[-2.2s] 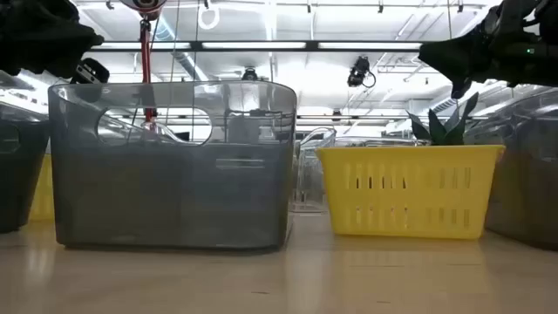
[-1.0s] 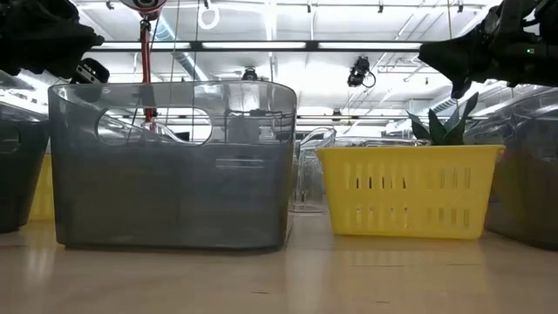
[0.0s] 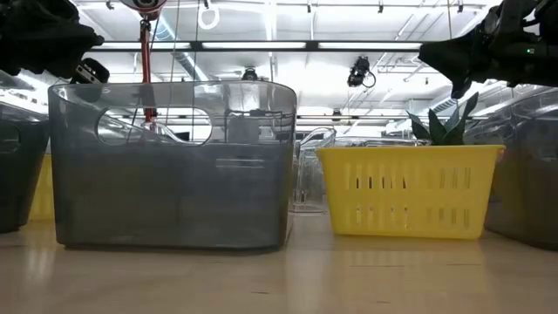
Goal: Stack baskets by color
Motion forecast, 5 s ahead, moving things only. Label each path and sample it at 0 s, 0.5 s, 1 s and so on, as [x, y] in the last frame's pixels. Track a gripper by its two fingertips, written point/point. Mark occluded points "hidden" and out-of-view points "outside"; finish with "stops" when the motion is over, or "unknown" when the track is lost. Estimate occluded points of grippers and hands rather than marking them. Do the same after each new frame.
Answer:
robot's right gripper: [419, 50]/[418, 54] [419, 50]/[418, 55] [419, 50]/[418, 54] [428, 25]/[425, 32] [420, 28]/[416, 37] [394, 40]/[390, 47] [377, 55]/[373, 62] [361, 62]/[357, 69] [363, 52]/[358, 60] [362, 98]/[356, 111] [369, 115]/[358, 133]

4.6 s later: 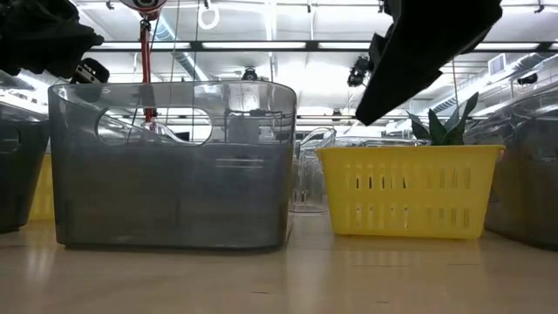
yellow slotted basket: [409, 190] [409, 190] [408, 183] [406, 167] [403, 150] [403, 63] [438, 31] [484, 85] [486, 102] [486, 121] [478, 144]
robot's right gripper: [367, 109]/[359, 122] [368, 129]/[358, 142] [377, 194]/[370, 195] [374, 196]/[374, 197] [380, 149]/[380, 149] [394, 38]/[394, 38] [444, 17]/[444, 17] [498, 67]/[498, 67] [518, 91]/[518, 91] [504, 110]/[503, 110] [485, 129]/[484, 129]

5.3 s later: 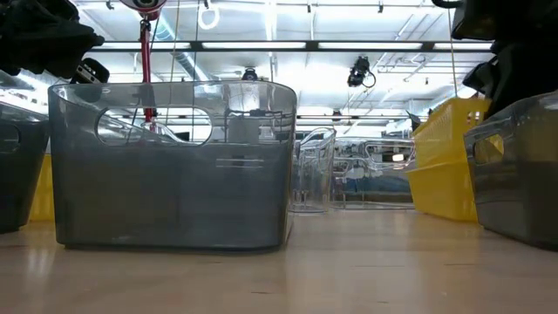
yellow slotted basket: [475, 150] [465, 178] [462, 185] stops
robot's left gripper: [95, 36]/[89, 31] [95, 36]/[90, 31] [95, 36]/[90, 31] [95, 36]/[89, 31] outside [137, 32]/[135, 28] [149, 67]/[149, 66] [159, 69]/[158, 68] [125, 123]/[128, 117] [79, 156]/[82, 155] [80, 178]/[82, 179]
robot's right gripper: [486, 130]/[483, 132] [482, 106]/[475, 111] [442, 103]/[437, 105] [419, 92]/[415, 92] [432, 88]/[427, 90] [429, 86]/[425, 87] [432, 83]/[427, 85] [430, 80]/[425, 82] stops

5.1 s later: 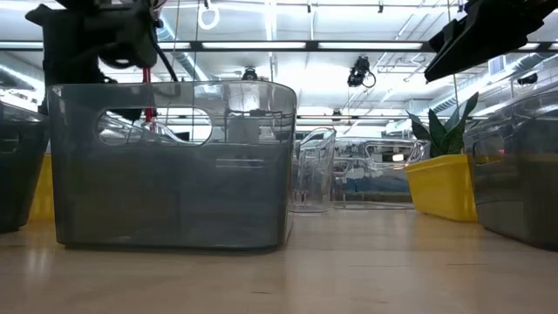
yellow slotted basket: [83, 186] [80, 178] [77, 170] [90, 94] [192, 45] [259, 53] [290, 65] [304, 72] [311, 71] [321, 64] [352, 85]
robot's left gripper: [77, 183]/[78, 185] [68, 192]/[68, 192] [60, 154]/[60, 154] [81, 85]/[81, 84] [165, 61]/[165, 61] [238, 71]/[239, 71] [260, 88]/[260, 88] [266, 86]/[267, 85] [279, 82]/[279, 81] [282, 81]/[285, 79] [278, 71]/[284, 70]
robot's right gripper: [430, 75]/[425, 78] [431, 75]/[425, 78] [431, 71]/[425, 74] [431, 71]/[425, 74] [411, 59]/[406, 61] [371, 4]/[367, 6] outside [328, 31]/[319, 30] [326, 69]/[319, 66] [324, 71]/[324, 70] [365, 87]/[364, 87]

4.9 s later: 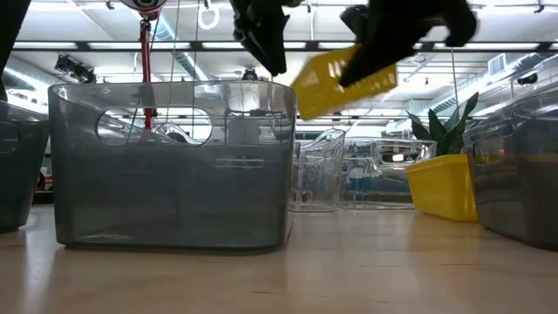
yellow slotted basket: [344, 81] [387, 100] [431, 120] [466, 136] [464, 141] [464, 147] [464, 149] [465, 150] [465, 153] [466, 166] [466, 180]
robot's left gripper: [278, 73]/[285, 71] [277, 67]/[279, 66] [278, 63]/[278, 62] [279, 53]/[280, 51] [279, 52]/[280, 51] [279, 52]/[280, 51] [279, 52]/[281, 50] [279, 52]/[280, 50] [279, 52]/[281, 51] [279, 52]/[281, 51] [266, 61]/[263, 58]
robot's right gripper: [344, 84]/[343, 84] [441, 72]/[441, 72] [485, 122]/[484, 122] [476, 132]/[475, 132] [472, 132]/[466, 132] [472, 137]/[461, 135] [474, 143]/[464, 142] [466, 141]/[458, 140] [464, 131]/[462, 131] [479, 138]/[474, 138] [492, 121]/[481, 124]

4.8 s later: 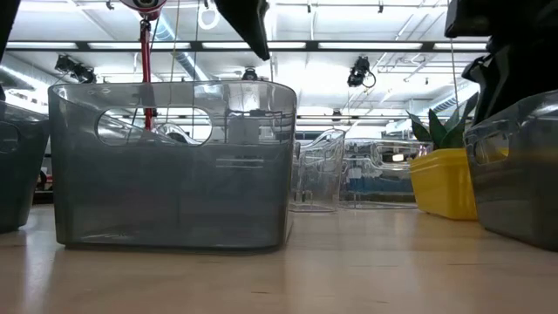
gray translucent bin: [12, 166] [12, 166] [12, 166] [12, 166] [12, 166] [12, 166] [12, 166] [22, 169] [35, 172] [48, 176] [49, 174]
robot's left gripper: [267, 59]/[265, 57] [272, 59]/[268, 56] [225, 101]/[219, 99] [177, 47]/[164, 30] [169, 3]/outside [23, 44]/[9, 17] [14, 85]/outside outside outside outside outside
robot's right gripper: [486, 134]/[477, 135] [485, 94]/[472, 101] [489, 93]/[472, 102] [458, 95]/[446, 96] [413, 52]/[410, 54] [400, 39]/[398, 40] [386, 40]/[383, 42] [378, 57]/[376, 58] [370, 58]/[367, 59] stops

